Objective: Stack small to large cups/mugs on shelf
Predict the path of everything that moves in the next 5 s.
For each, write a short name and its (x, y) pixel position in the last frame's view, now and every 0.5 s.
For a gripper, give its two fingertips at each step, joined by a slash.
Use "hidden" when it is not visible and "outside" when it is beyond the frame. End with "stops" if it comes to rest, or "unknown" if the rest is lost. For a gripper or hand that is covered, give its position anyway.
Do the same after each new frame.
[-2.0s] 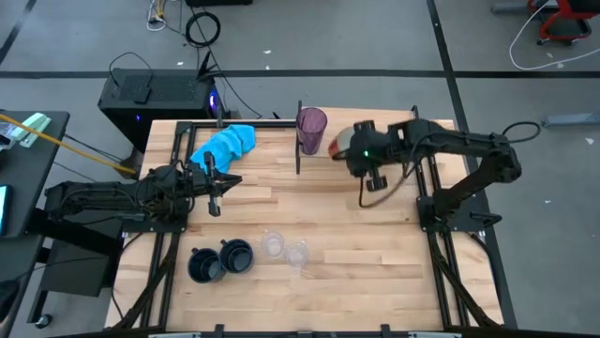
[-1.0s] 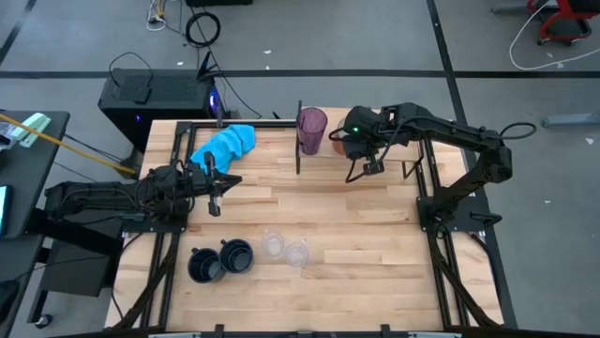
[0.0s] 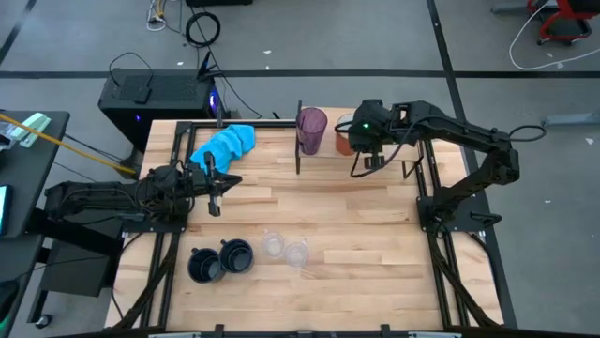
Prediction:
robot's left gripper: (242, 177)/(242, 179) (242, 177)/(242, 179) (242, 177)/(242, 179) (242, 177)/(242, 179) (242, 177)/(242, 179) (242, 177)/(242, 179) (242, 177)/(242, 179) (242, 177)/(242, 179) (242, 182)/(242, 183) (229, 220)/(229, 220) (232, 238)/(233, 244)
robot's right gripper: (359, 142)/(359, 131) (375, 118)/(381, 108) (368, 123)/(373, 114) (361, 121)/(366, 112) (358, 122)/(363, 113) (364, 119)/(370, 110) (363, 147)/(368, 140) (332, 176)/(335, 167) (334, 195)/(335, 186) (334, 204)/(336, 195) (334, 203)/(336, 194)

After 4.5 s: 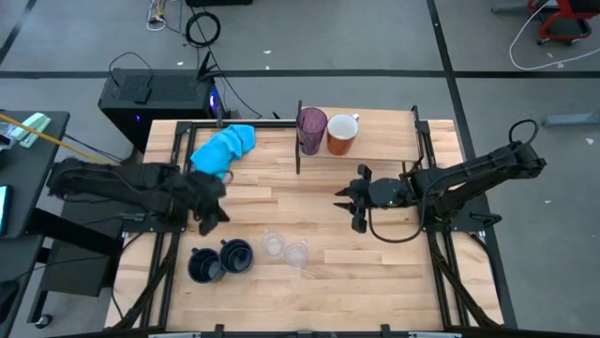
dark blue mug: (236, 255) (237, 255) (237, 255) (238, 242) (249, 218) (268, 209) stops
dark blue mug: (205, 266) (205, 266) (205, 266) (205, 261) (205, 261) (205, 261) (205, 261) (205, 261) (207, 258) (224, 233) (233, 221)
robot's left gripper: (229, 220)/(229, 220) (232, 238)/(233, 244) (231, 235)/(232, 245) (238, 223)/(239, 230) (252, 200)/(253, 206) (284, 193)/(283, 198) (263, 215)/(262, 218) (213, 250)/(212, 252) (206, 251)/(206, 253) (229, 218)/(229, 218) (245, 202)/(245, 203)

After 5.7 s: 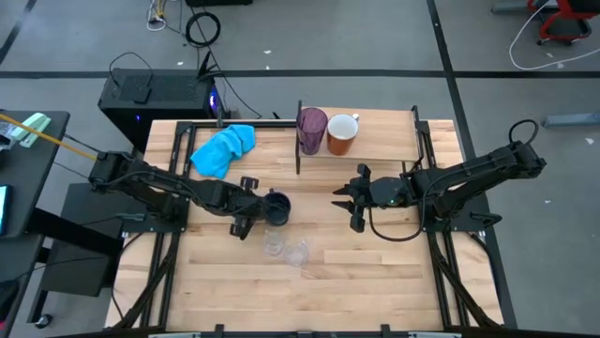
dark blue mug: (276, 208) (276, 208) (276, 208) (277, 209) (279, 209) (281, 209) (282, 209) (281, 209) (281, 209) (289, 207) (313, 200)
robot's left gripper: (256, 207)/(256, 208) (248, 208)/(247, 210) (264, 187)/(266, 195) (267, 188)/(270, 200) (288, 191)/(287, 203) (288, 193)/(287, 203) (277, 194)/(276, 201) (268, 194)/(268, 200) (267, 195)/(267, 200) (264, 197)/(264, 202) (261, 202)/(261, 207)
robot's right gripper: (332, 202)/(334, 193) (332, 202)/(334, 193) (332, 201)/(334, 193) (332, 201)/(333, 192) (332, 201)/(334, 192) (327, 203)/(328, 194) (309, 207)/(310, 198) (299, 214)/(300, 202) (296, 214)/(296, 206) (303, 211)/(303, 208) (329, 204)/(329, 201)

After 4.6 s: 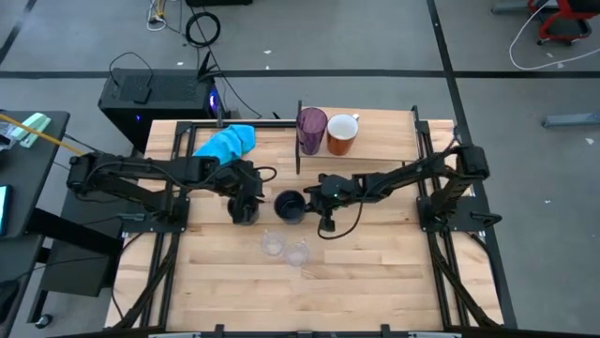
dark blue mug: (291, 207) (319, 198) (347, 180) (366, 163) (376, 151) (377, 142) (376, 137) (378, 137) (382, 134) stops
robot's right gripper: (307, 210)/(307, 207) (337, 202)/(337, 199) (368, 188)/(368, 185) (384, 173)/(385, 170) (390, 161)/(392, 158) (388, 154)/(391, 151) (387, 151)/(390, 148) (392, 146)/(397, 141) (400, 137)/(406, 132) (399, 143)/(405, 138) (403, 130)/(408, 125)

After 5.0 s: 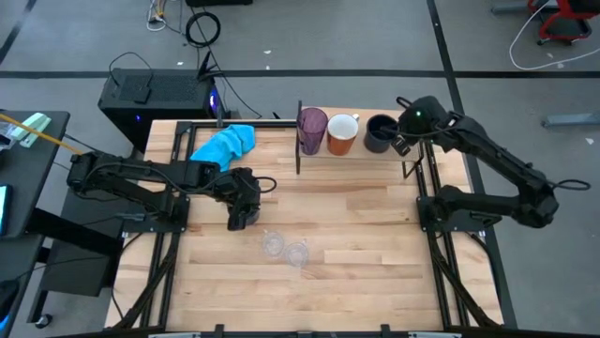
robot's right gripper: (403, 130)/(408, 125) (401, 129)/(407, 125) (394, 135)/(399, 130) (380, 143)/(385, 135) (367, 140)/(374, 128) (370, 139)/(373, 133) (369, 137)/(371, 133) (372, 129)/(376, 123) (368, 134)/(371, 127) (363, 141)/(365, 134) (366, 139)/(368, 131)

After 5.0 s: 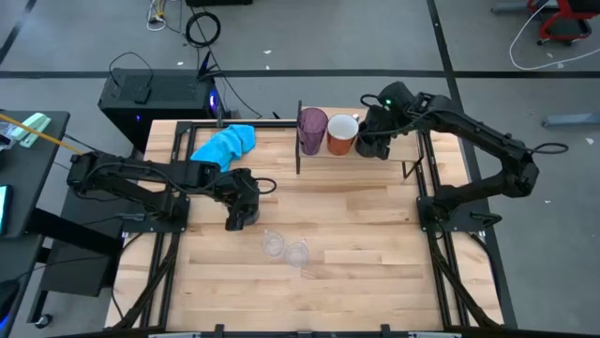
dark blue mug: (371, 138) (372, 138) (372, 138) (372, 138) (372, 138) (372, 137) (372, 134) (372, 131) (373, 127) (373, 122) (374, 119)
robot's right gripper: (366, 139)/(368, 131) (389, 131)/(394, 125) (396, 135)/(402, 130) (392, 131)/(397, 126) (395, 144)/(400, 141) (376, 158)/(380, 154) (374, 148)/(379, 144) (373, 147)/(378, 143) (364, 145)/(369, 141) (364, 135)/(369, 131) (371, 142)/(375, 139)

